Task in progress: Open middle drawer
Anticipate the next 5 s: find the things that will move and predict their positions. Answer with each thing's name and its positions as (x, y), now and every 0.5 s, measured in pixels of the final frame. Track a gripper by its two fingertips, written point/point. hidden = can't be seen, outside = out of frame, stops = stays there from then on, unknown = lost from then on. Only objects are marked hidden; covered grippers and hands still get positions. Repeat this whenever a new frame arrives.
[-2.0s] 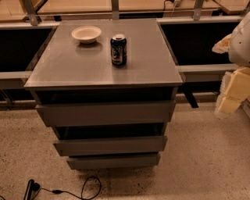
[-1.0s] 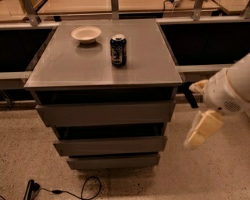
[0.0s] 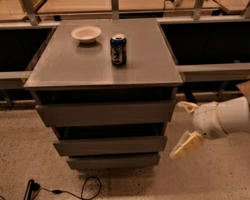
robot gripper: (178, 104)/(171, 157) (162, 120)/(159, 170) (158, 123)/(156, 173) (155, 124)/(154, 173) (146, 128)/(148, 173) (138, 132)/(143, 173) (133, 132)/(139, 171) (130, 129)/(137, 165) (129, 130)/(136, 165) (128, 135)/(136, 169) (128, 140)/(136, 175)

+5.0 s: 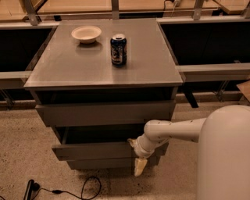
grey drawer: (111, 142) (111, 146) (111, 149) (111, 149) (111, 149) (111, 149) (111, 149) (111, 151) (111, 154) (111, 157) (111, 161)
robot gripper: (128, 140)/(136, 175) (129, 146)/(139, 182) (131, 151)/(142, 189) (132, 149)/(138, 175) (132, 147)/(135, 165) (131, 146)/(133, 156) (130, 145)/(132, 148) (131, 152)/(132, 155) (131, 158)/(133, 161) (132, 165)/(134, 169) (134, 171)/(136, 176)

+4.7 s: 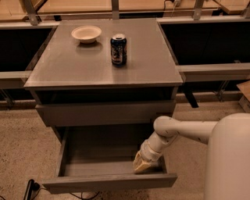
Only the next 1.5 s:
grey drawer: (111, 159) (111, 161) (111, 164) (111, 164)
robot gripper: (133, 167)/(135, 172) (134, 173)/(136, 178) (136, 175)/(139, 180) (140, 166)/(142, 170)

